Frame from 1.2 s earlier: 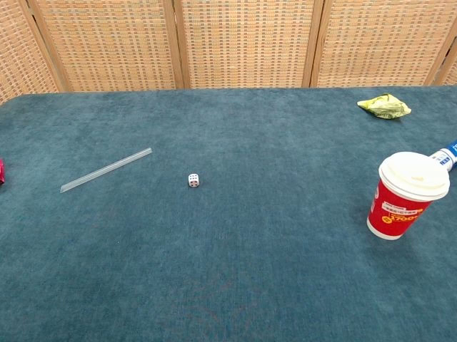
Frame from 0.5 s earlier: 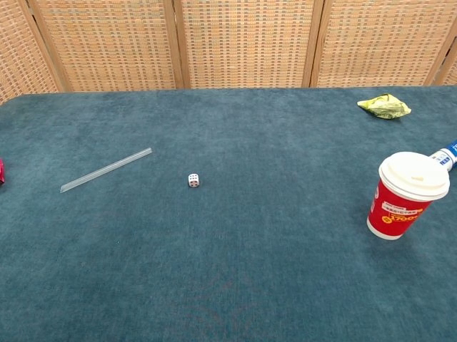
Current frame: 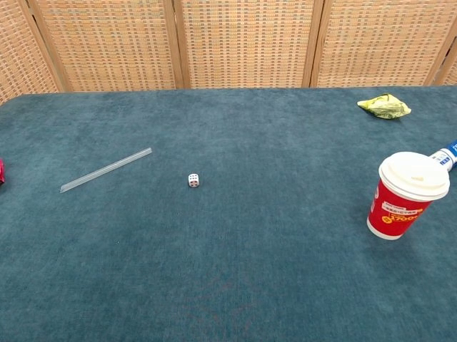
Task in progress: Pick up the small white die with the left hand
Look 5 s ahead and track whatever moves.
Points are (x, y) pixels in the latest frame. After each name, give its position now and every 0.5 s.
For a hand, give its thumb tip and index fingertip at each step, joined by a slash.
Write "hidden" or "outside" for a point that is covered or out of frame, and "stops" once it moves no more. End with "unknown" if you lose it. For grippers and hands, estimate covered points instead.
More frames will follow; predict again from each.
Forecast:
small white die: (193, 180) (193, 180) (193, 180) (193, 180) (193, 180) (194, 180) (200, 164) (201, 83) (206, 130) (167, 197) (158, 210)
left robot hand: outside (60, 163)/(81, 119) (149, 164)/(159, 145) (177, 180)/(184, 164) (192, 184)/(196, 170) (197, 183)/(199, 175) (202, 168)/(205, 159) (203, 87)/(206, 78) (203, 80)/(216, 47) (188, 87)/(203, 44) outside

